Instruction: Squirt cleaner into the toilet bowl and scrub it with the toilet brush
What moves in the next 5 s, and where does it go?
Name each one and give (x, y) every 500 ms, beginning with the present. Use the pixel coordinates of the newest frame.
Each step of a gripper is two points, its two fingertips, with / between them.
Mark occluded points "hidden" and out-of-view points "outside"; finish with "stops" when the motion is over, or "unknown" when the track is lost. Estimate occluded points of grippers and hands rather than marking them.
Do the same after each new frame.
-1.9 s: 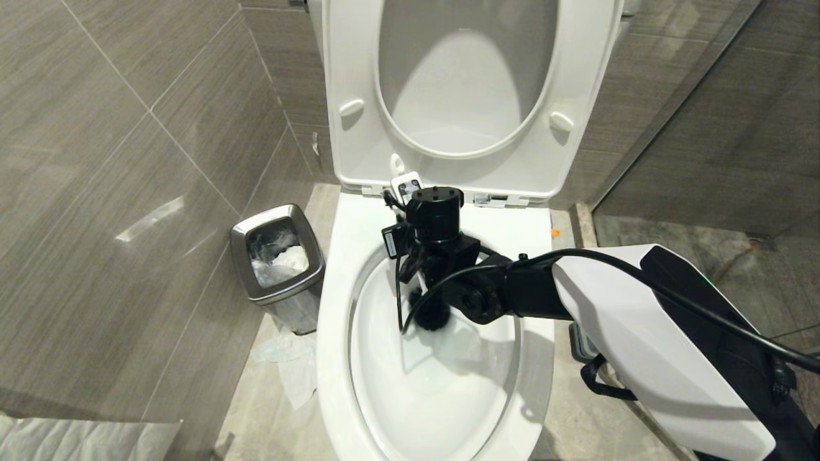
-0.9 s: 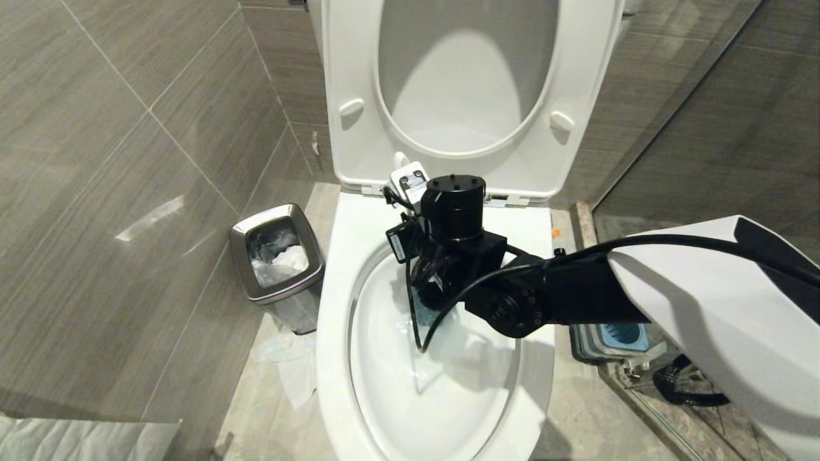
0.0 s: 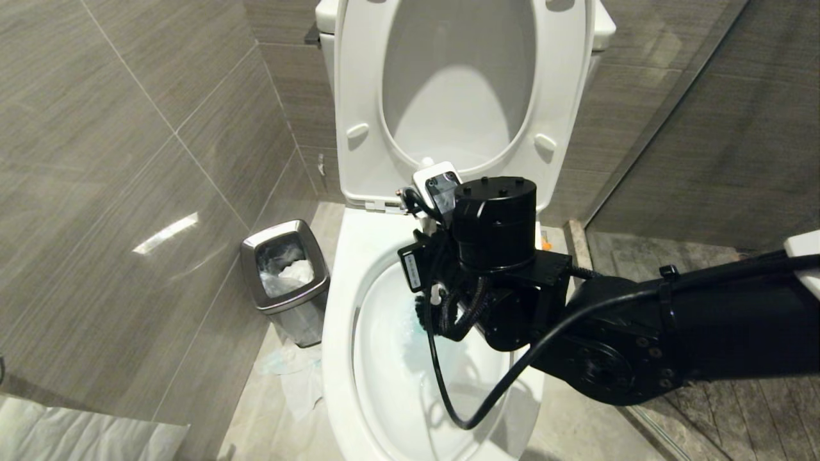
toilet brush with white handle and black bristles: (430, 256) (440, 264) (440, 273) (435, 294) (442, 298) (447, 290) (441, 298) (461, 310) (485, 294) (486, 271) (458, 277)
robot's right gripper: (419, 230)/(430, 226) (432, 236)/(444, 234) (426, 246)/(437, 245) (432, 263)/(441, 262) (444, 281)/(452, 281) (451, 256)/(460, 257) (429, 270)/(438, 269) (461, 280)/(471, 280) (489, 266)/(499, 266) (485, 240)/(495, 240) (452, 222)/(462, 222)

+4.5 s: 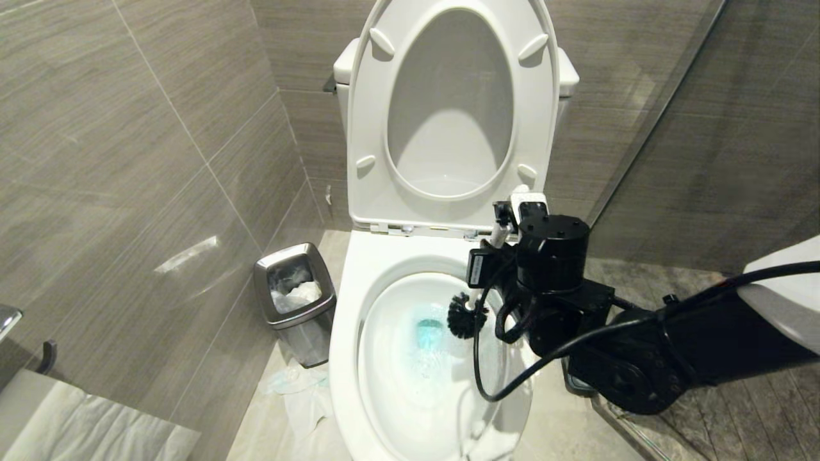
toilet brush with white handle and black bristles: (488, 270) (460, 276) (432, 282) (409, 290) (456, 318) (495, 336) (495, 307) (474, 280) (454, 269) (433, 264) (401, 281)
robot's right gripper: (486, 241)/(496, 241) (455, 223)/(465, 223) (417, 233)/(426, 233) (401, 262)/(411, 261) (444, 315)/(455, 313) (497, 298)/(508, 298) (495, 273)/(505, 272) (470, 248)/(479, 248) (454, 242)/(463, 242) (429, 235)/(438, 235) (393, 248)/(402, 247)

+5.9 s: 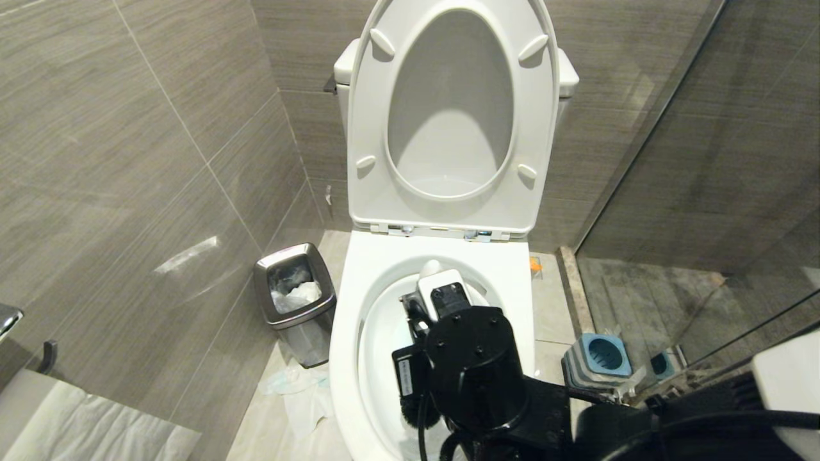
toilet brush with white handle and black bristles: (423, 356) (485, 358) (506, 318) (489, 285) (457, 269) (429, 261) (426, 271) (423, 281) (422, 290) (423, 296) (424, 302)
robot's right gripper: (416, 321)/(427, 317) (480, 325)/(491, 323) (510, 287)/(521, 286) (491, 252)/(501, 252) (457, 225)/(466, 225) (427, 233)/(436, 232) (424, 238)/(433, 237) (419, 260)/(427, 259) (420, 260)/(428, 260) (426, 253)/(435, 252) (425, 265)/(434, 264)

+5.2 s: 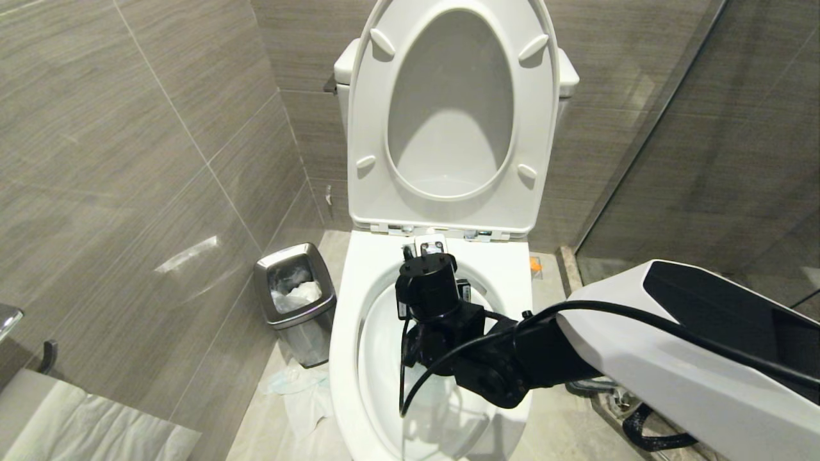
toilet brush with white handle and black bristles: (424, 305) (424, 307) (438, 283) (455, 271) (456, 289) (443, 304) (422, 303) (401, 303) (406, 280) (421, 270) (424, 296)
robot's right gripper: (424, 275)/(432, 275) (425, 280)/(433, 280) (437, 254)/(446, 254) (452, 232)/(462, 232) (454, 257)/(465, 257) (441, 279)/(451, 278) (413, 304)/(423, 303) (386, 287)/(396, 286) (406, 247)/(415, 247) (430, 234)/(438, 234) (453, 250)/(461, 249)

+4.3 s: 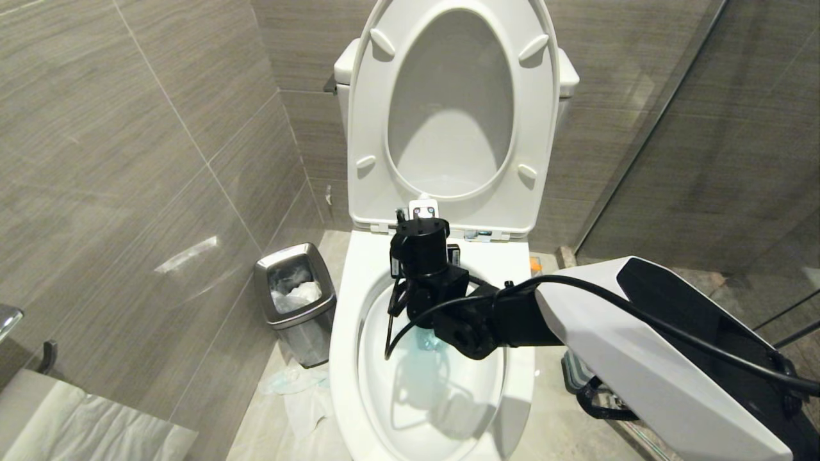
toilet brush with white handle and black bristles: (420, 259) (423, 284) (425, 309) (420, 326) (391, 304) (415, 262) (445, 271) (444, 284) (431, 293) (421, 301) (431, 283)
robot's right gripper: (419, 239)/(427, 239) (442, 240)/(451, 240) (453, 263)/(462, 262) (414, 291)/(424, 289) (384, 267)/(394, 266) (412, 240)/(420, 239) (441, 240)/(449, 240) (440, 271)/(449, 271) (402, 293)/(412, 292) (420, 266)/(429, 266) (431, 258)/(440, 258)

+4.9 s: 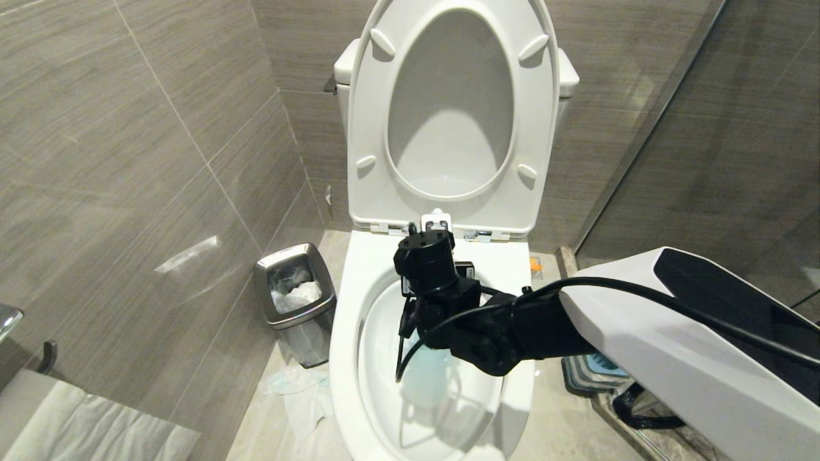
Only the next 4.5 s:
toilet brush with white handle and black bristles: (432, 282) (423, 290) (430, 278) (435, 262) (433, 277) (424, 292) (433, 266) (459, 205) (485, 175) (491, 201)
robot's right gripper: (432, 257)/(440, 257) (425, 268)/(432, 268) (426, 256)/(434, 257) (438, 225)/(446, 226) (431, 248)/(440, 248) (427, 270)/(435, 270) (429, 237)/(438, 237) (457, 170)/(469, 170) (480, 145)/(493, 146) (482, 175)/(495, 174)

